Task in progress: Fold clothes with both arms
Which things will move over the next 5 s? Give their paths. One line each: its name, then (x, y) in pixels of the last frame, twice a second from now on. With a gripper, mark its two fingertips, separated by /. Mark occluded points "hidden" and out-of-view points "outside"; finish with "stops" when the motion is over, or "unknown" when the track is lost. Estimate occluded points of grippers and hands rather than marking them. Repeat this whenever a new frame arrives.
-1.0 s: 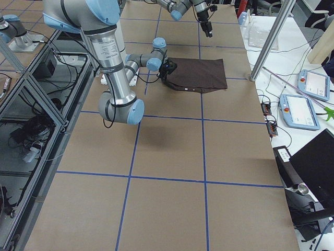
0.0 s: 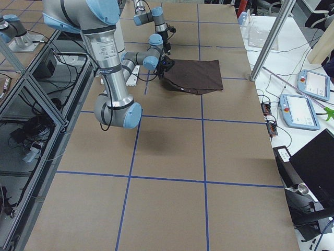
robot's left gripper: (166, 54)/(169, 55) (161, 59)/(163, 61) (159, 59)/(162, 61) (159, 60)/(159, 62) (157, 61)/(157, 61) (152, 53)/(152, 53) (169, 42)/(169, 42) (188, 48)/(188, 49) (209, 52)/(210, 53) (213, 41)/(216, 44) (213, 23)/(212, 27)
robot's right gripper: (162, 76)/(162, 76) (162, 75)/(162, 76) (162, 75)/(162, 76) (162, 75)/(162, 75) (163, 74)/(163, 75) (155, 72)/(154, 73) (170, 67)/(170, 67) (194, 68)/(194, 68) (213, 76)/(212, 77) (234, 80)/(229, 89) (243, 105)/(243, 116)

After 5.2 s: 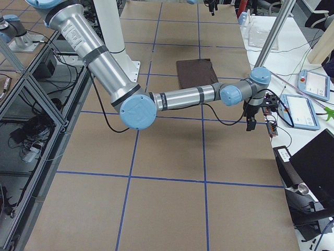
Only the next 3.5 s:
robot's left gripper: (215, 12)/(212, 17) (210, 11)/(208, 15) (209, 6)/(208, 9) (208, 4)/(206, 7) (205, 3)/(202, 7) (205, 3)/(202, 7) (204, 2)/(201, 5) (202, 2)/(199, 6)
robot's right gripper: (245, 116)/(248, 130) (238, 135)/(243, 150) (232, 142)/(237, 158) (228, 145)/(233, 161) (222, 148)/(228, 164) (219, 147)/(225, 164) (217, 147)/(222, 163) (216, 148)/(221, 164)

